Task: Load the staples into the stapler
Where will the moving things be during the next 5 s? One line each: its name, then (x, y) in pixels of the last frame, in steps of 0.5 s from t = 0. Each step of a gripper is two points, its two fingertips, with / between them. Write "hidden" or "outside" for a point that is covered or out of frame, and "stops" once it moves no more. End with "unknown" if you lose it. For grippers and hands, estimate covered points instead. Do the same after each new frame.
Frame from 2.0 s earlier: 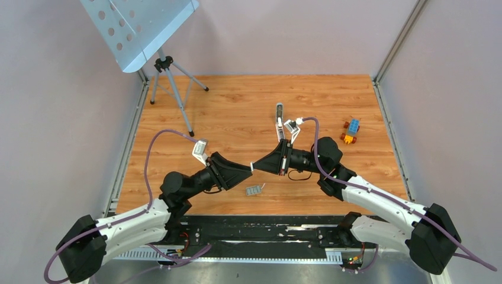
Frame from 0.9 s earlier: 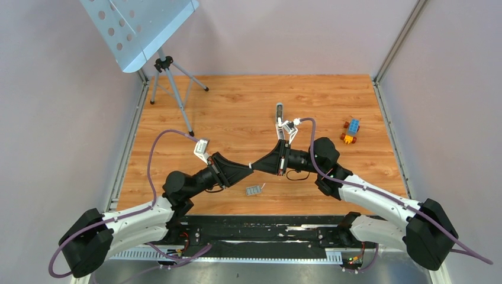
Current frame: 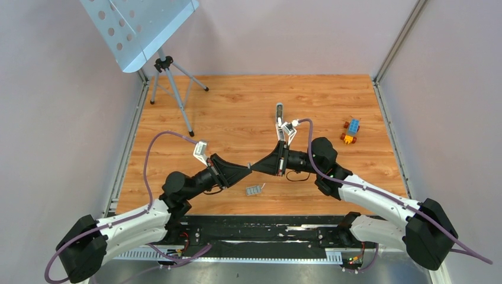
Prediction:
small silver staple strip: (249, 166) (244, 167) (233, 164) hidden hidden hidden hidden hidden hidden hidden hidden
robot's left gripper: (251, 168)/(251, 169) (247, 169)/(248, 170) (228, 169)/(231, 169) (221, 176)/(224, 176) (220, 175)/(227, 177) (218, 168)/(228, 170) (219, 172)/(229, 174) (220, 172)/(230, 173) (217, 168)/(228, 169) (214, 170)/(225, 171) (214, 170)/(224, 172)
robot's right gripper: (251, 167)/(251, 167) (255, 169)/(256, 169) (266, 167)/(268, 166) (274, 167)/(275, 166) (274, 166)/(276, 166) (283, 147)/(288, 147) (286, 126)/(295, 125) (280, 127)/(289, 127) (278, 127)/(285, 127) (276, 127)/(286, 126) (275, 124)/(284, 124)

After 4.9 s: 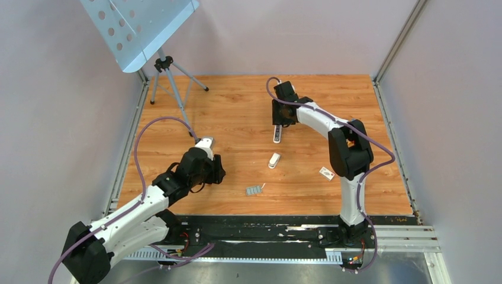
grey-blue and white stapler: (278, 123) (278, 124) (268, 134) (255, 145) (251, 151) stops
robot's right gripper: (275, 123)/(284, 123) (277, 128)/(280, 128) (264, 134)/(268, 135) (251, 148)/(255, 149) (248, 153)/(256, 155) (246, 144)/(264, 148) (275, 149)/(295, 149) (293, 161)/(312, 159) stops

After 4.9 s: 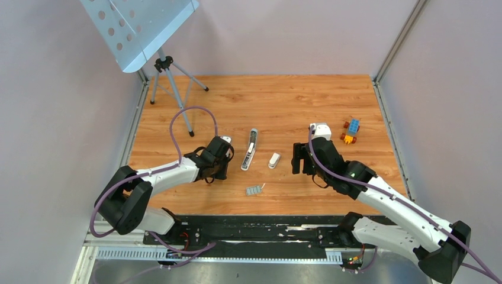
robot's left gripper: (220, 173)/(225, 174) (222, 173)/(225, 174) (229, 163)/(231, 164) (242, 156)/(244, 156) stops

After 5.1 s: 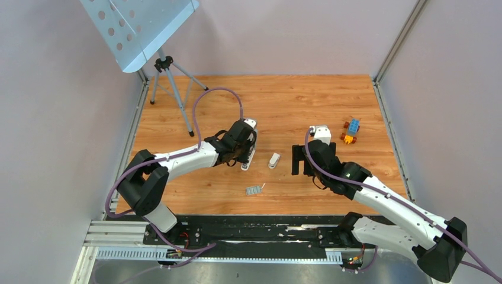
robot's right gripper: (294, 162)/(318, 160) (295, 163)/(319, 161) (295, 163)/(319, 161) (295, 163)/(319, 160) (295, 163)/(319, 160) (295, 163)/(319, 160) (286, 161)/(309, 158) (271, 132)/(282, 130) (254, 121)/(263, 120) (251, 127)/(257, 126) (252, 131)/(256, 130)

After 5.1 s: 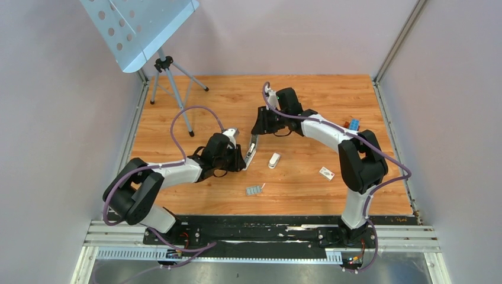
robot's right gripper: (252, 132)/(257, 131) (251, 138)/(256, 137) (247, 144)/(252, 141) (245, 146)/(250, 143) (245, 159)/(251, 156) (247, 160)/(253, 157) (246, 152)/(255, 149) (246, 155)/(253, 154) (245, 155)/(251, 154) (246, 156)/(251, 155) (247, 153)/(254, 152)

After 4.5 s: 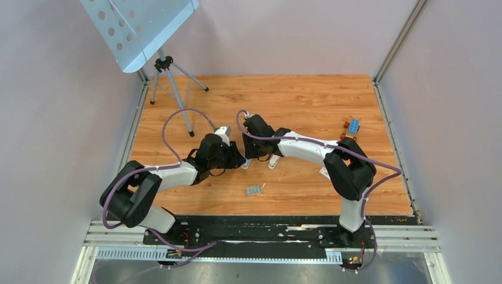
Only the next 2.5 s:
robot's left gripper: (239, 160)/(245, 160) (236, 156)/(243, 156) (216, 135)/(235, 140) (211, 144)/(229, 151) (207, 146)/(225, 156) (207, 147)/(225, 156)
robot's right gripper: (246, 156)/(251, 155) (248, 152)/(255, 151) (270, 145)/(292, 139) (298, 161)/(321, 155) (300, 166)/(322, 160) (301, 165)/(324, 160)

